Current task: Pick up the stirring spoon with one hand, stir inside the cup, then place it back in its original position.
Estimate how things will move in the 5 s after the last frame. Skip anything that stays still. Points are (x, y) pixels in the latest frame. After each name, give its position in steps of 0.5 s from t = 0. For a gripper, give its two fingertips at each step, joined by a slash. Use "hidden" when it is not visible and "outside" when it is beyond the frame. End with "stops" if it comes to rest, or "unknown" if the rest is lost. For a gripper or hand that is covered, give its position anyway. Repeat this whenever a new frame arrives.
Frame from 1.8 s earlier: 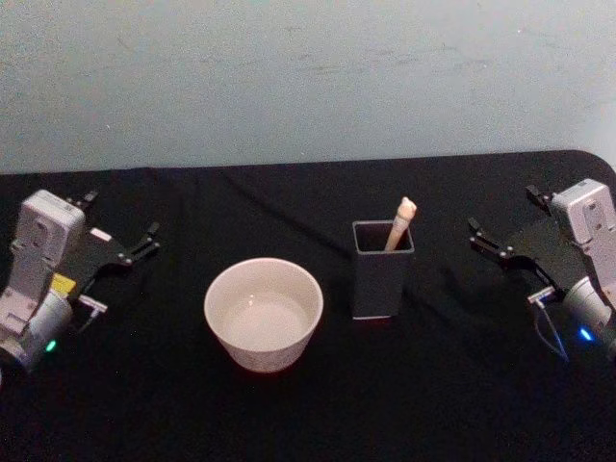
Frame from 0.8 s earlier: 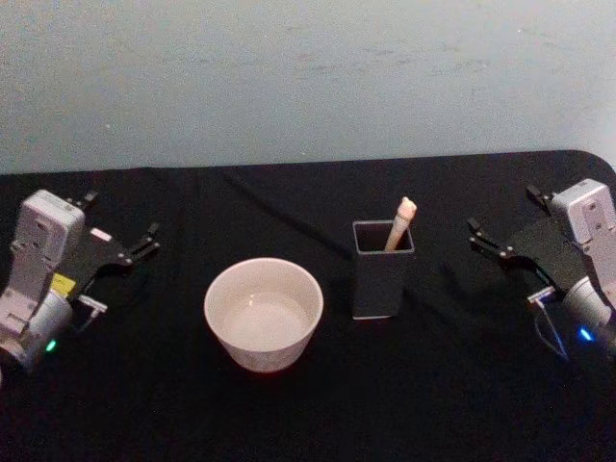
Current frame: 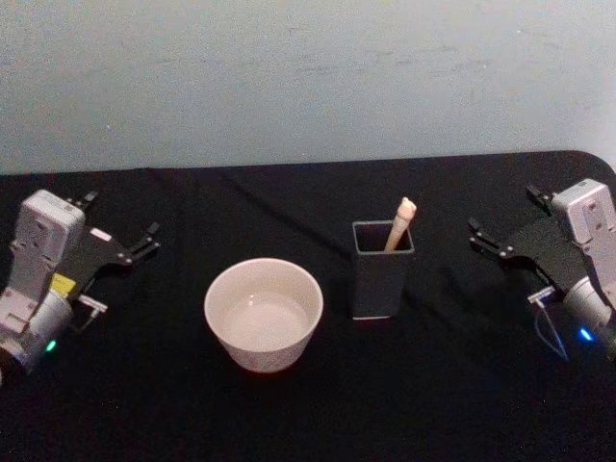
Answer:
metal spoon with cream handle: (391, 246) (391, 246) (391, 246) (391, 246) (391, 246) (391, 246) (391, 246) (392, 246) (393, 242) (398, 217) (399, 180)
robot's right gripper: (476, 223)/(531, 192) (474, 225)/(529, 193) (440, 246)/(489, 214) (400, 242)/(445, 212) (380, 215)/(425, 193) (373, 219)/(418, 196) (374, 218)/(416, 197) (385, 212)/(406, 202) (390, 210)/(401, 205) (399, 175)/(409, 169) (415, 123)/(427, 117)

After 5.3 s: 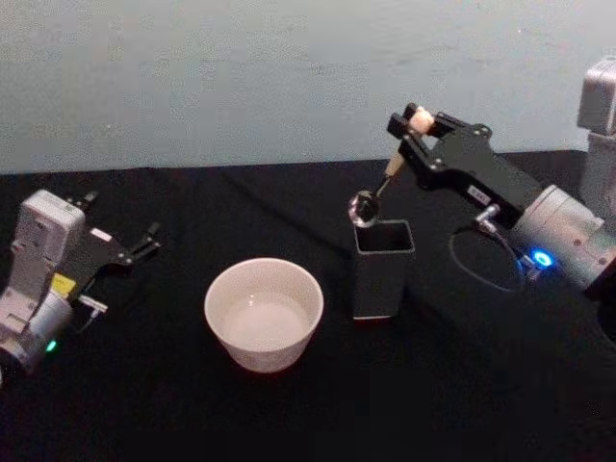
metal spoon with cream handle: (391, 168) (322, 202) (284, 246) (277, 257) (282, 265) (288, 282) (270, 291) (268, 273) (279, 275) (281, 298) (272, 286)
robot's right gripper: (397, 121)/(408, 114) (320, 160)/(330, 150) (275, 210)/(284, 199) (255, 234)/(263, 222) (268, 229)/(277, 217) (280, 253)/(288, 241) (249, 263)/(257, 250) (252, 236)/(261, 225) (276, 235)/(285, 224) (271, 268)/(279, 255) (242, 256)/(251, 244)

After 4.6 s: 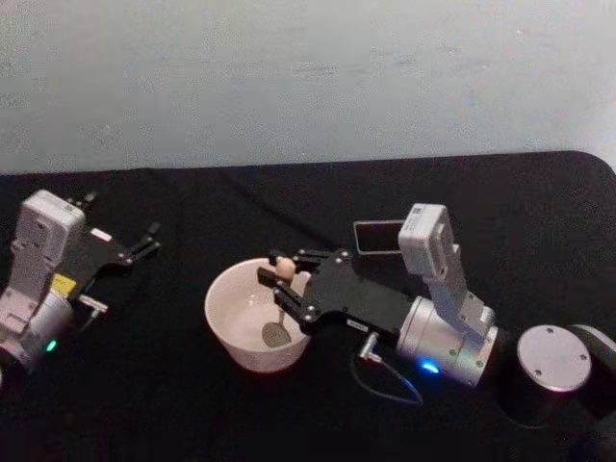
metal spoon with cream handle: (281, 302) (269, 282) (276, 271) (282, 277) (270, 295) (264, 287) (272, 268) (282, 275) (284, 296) (256, 296) (269, 268)
robot's right gripper: (263, 271)/(272, 259) (242, 249)/(251, 238) (256, 232)/(265, 221) (279, 244)/(288, 233) (260, 276)/(268, 264) (242, 248)/(251, 237) (256, 228)/(266, 218) (274, 231)/(283, 221) (265, 269)/(274, 258) (237, 259)/(246, 248) (251, 229)/(261, 219)

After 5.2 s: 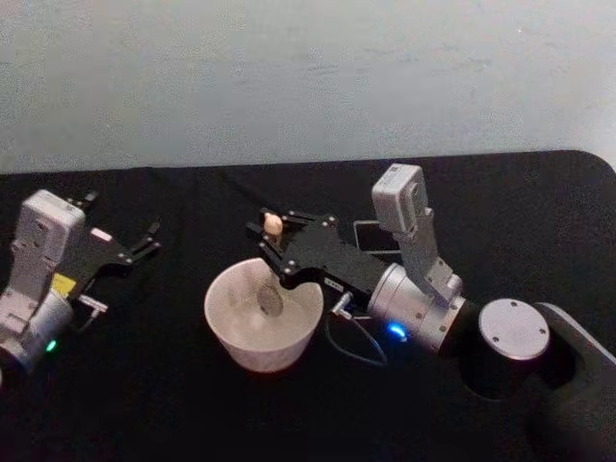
metal spoon with cream handle: (271, 266) (280, 250) (328, 193) (358, 193) (387, 193) (388, 207) (383, 224) (378, 238) (379, 242) (382, 244) (386, 246)
robot's right gripper: (254, 227)/(264, 217) (263, 213)/(273, 202) (316, 146)/(327, 135) (376, 121)/(387, 110) (383, 139)/(394, 130) (371, 166)/(382, 158) (371, 185)/(381, 179) (371, 196)/(381, 190) (371, 200)/(382, 195) (371, 200)/(382, 195) (359, 204)/(390, 188)

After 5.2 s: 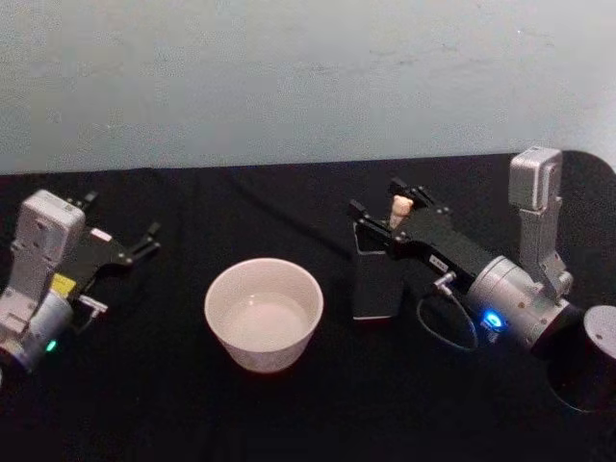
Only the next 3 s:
robot's right gripper: (355, 207)/(394, 186) (359, 189)/(405, 165) (443, 118)/(501, 105) (437, 194)/(489, 181) (431, 204)/(483, 190) stops

